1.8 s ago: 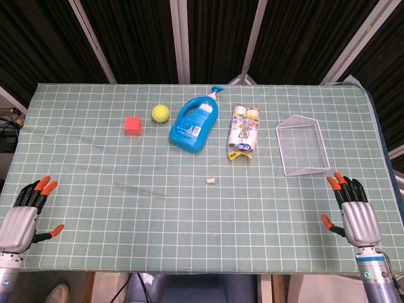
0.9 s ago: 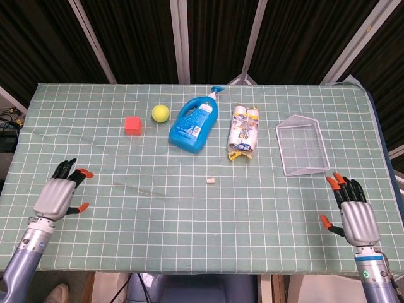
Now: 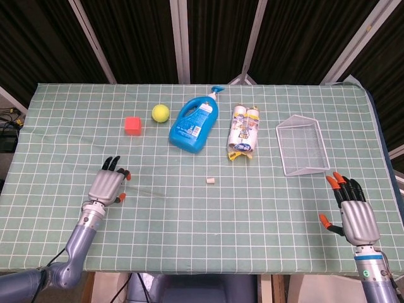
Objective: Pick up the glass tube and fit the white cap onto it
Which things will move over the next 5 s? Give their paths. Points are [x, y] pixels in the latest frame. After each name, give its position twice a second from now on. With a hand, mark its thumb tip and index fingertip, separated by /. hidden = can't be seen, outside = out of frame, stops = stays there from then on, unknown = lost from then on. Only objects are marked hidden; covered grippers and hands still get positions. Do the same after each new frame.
clear glass tube: [139, 190] [139, 190] [139, 190] [139, 190] [141, 187] [144, 178] [137, 161] [124, 148] [115, 144] stops
left robot hand: [124, 194]/[129, 179] [130, 195]/[134, 182] [134, 196]/[137, 185] [135, 195]/[138, 186] [138, 190]/[140, 183] [142, 182]/[144, 174] [130, 166]/[132, 158] [116, 155]/[117, 146] [108, 151]/[108, 143] stops
right robot hand: [320, 215]/[326, 177] [320, 215]/[327, 176] [320, 215]/[327, 176] [320, 215]/[327, 176] [320, 215]/[327, 176] [317, 213]/[323, 175] [281, 203]/[278, 172] [240, 197]/[233, 176] [220, 192]/[214, 176] [217, 188]/[211, 173] [213, 187]/[209, 173]

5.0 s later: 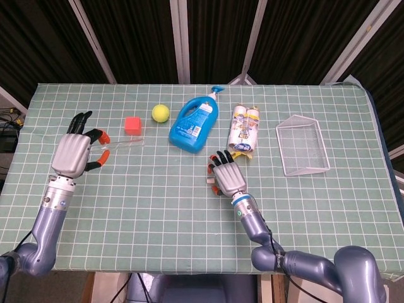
clear glass tube: [116, 143] [116, 143] [116, 144] [116, 144] [122, 146] [138, 154] [155, 159] [163, 159] [168, 161] [173, 163] [176, 163]
small white cap: [210, 181] [210, 181] [210, 180] [210, 180] [214, 175] [226, 160] [233, 146] [219, 152] [212, 155] [210, 155] [207, 157]
left robot hand: [108, 151]/[109, 143] [108, 150]/[109, 142] [108, 151]/[108, 142] [107, 151]/[108, 143] [115, 153]/[115, 145] [133, 159]/[133, 152] [151, 165]/[151, 158] [159, 165]/[158, 158] [164, 167]/[163, 160] [169, 170]/[169, 163] [172, 170]/[172, 163]
right robot hand: [213, 187]/[209, 173] [212, 185]/[209, 175] [212, 184]/[210, 175] [214, 183]/[211, 175] [217, 179]/[215, 171] [230, 164]/[228, 156] [238, 150]/[235, 140] [224, 156]/[219, 147] [217, 158]/[210, 148] [215, 159]/[208, 148] [211, 161]/[205, 150]

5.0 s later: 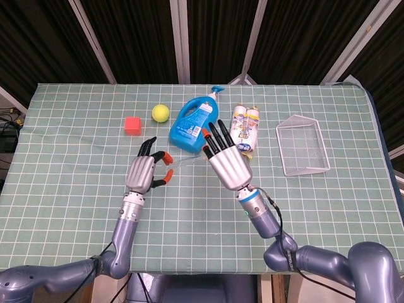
clear glass tube: [176, 163] [177, 164] [176, 165] [176, 166] [176, 166] [177, 166] [178, 167] [179, 166] [176, 167] [167, 176] [158, 185]
small white cap: [207, 157] [206, 158] [205, 159] [205, 160] [204, 161] [204, 162] [204, 162] [205, 162] [203, 162] [193, 178] [185, 189]
left robot hand: [172, 170]/[172, 163] [173, 170]/[172, 163] [172, 170]/[171, 163] [171, 171]/[171, 164] [172, 171]/[172, 164] [173, 172]/[173, 165] [175, 172]/[174, 165] [176, 171]/[175, 165] [172, 171]/[171, 164] [162, 180]/[163, 173] [153, 188]/[155, 177]
right robot hand: [211, 161]/[205, 150] [210, 161]/[203, 151] [210, 163]/[202, 152] [209, 164]/[201, 153] [209, 164]/[201, 154] [208, 165]/[201, 154] [209, 165]/[201, 154] [209, 165]/[201, 154] [216, 163]/[205, 144] [224, 163]/[210, 136] [228, 163]/[213, 136]

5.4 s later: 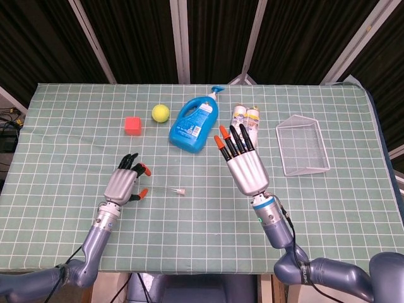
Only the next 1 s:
left robot hand: [147, 189]/[150, 175] [131, 184]/[132, 158] [88, 204]/[84, 166]
right robot hand: [230, 164]/[215, 136] [242, 167]/[232, 139] [295, 199]/[297, 161]

